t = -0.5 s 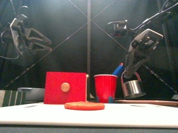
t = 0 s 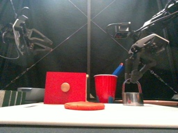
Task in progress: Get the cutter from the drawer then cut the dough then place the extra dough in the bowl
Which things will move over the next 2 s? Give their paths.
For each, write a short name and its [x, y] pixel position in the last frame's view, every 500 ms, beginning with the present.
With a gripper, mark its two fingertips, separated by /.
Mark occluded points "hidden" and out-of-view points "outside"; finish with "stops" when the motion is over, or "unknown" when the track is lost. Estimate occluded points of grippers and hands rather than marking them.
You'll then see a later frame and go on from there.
left gripper: [52, 43]/[52, 50] [62, 56]/[59, 60] [71, 71]/[70, 72] [73, 76]/[71, 77] [75, 82]/[72, 82]
right gripper: [133, 82]/[128, 82] [110, 70]/[105, 69] [83, 77]/[81, 76] [73, 86]/[71, 85] [63, 94]/[61, 93]

